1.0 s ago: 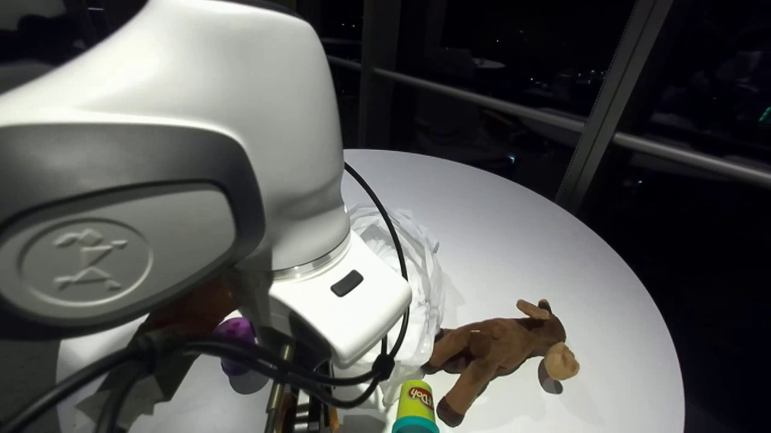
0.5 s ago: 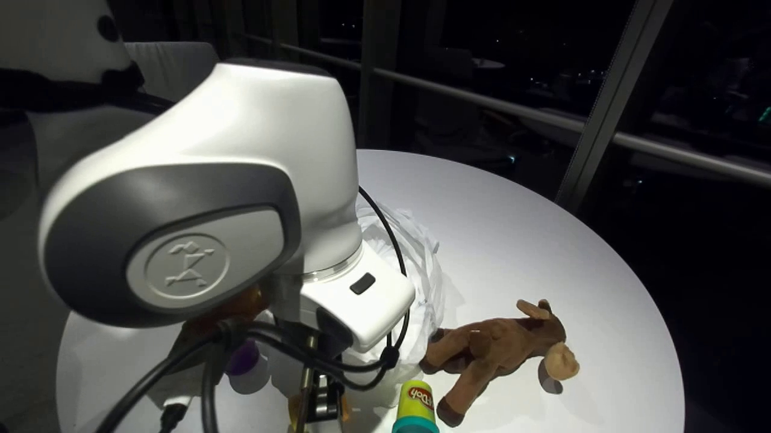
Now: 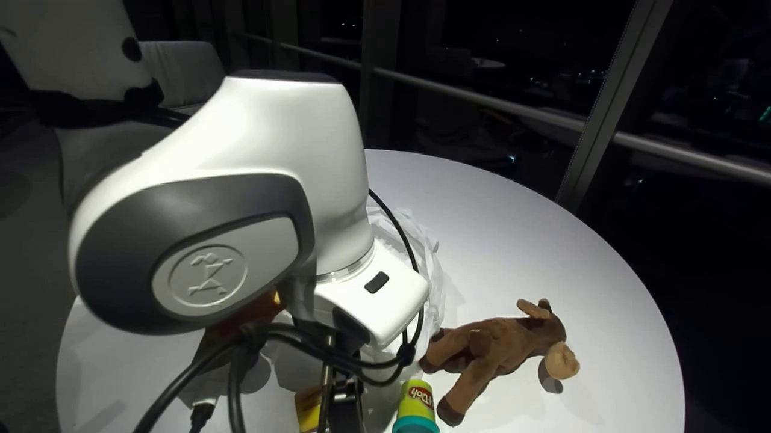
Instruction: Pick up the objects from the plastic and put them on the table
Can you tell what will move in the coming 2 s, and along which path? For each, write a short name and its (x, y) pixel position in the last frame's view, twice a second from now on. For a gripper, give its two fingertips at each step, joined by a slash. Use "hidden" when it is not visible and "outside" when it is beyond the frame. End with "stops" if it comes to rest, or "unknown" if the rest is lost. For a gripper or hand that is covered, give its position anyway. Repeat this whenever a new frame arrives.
gripper: outside/(349, 361) (364, 404)/(358, 333) (343, 346)/(338, 283) (306, 297)/(297, 243) (296, 319)/(271, 276)

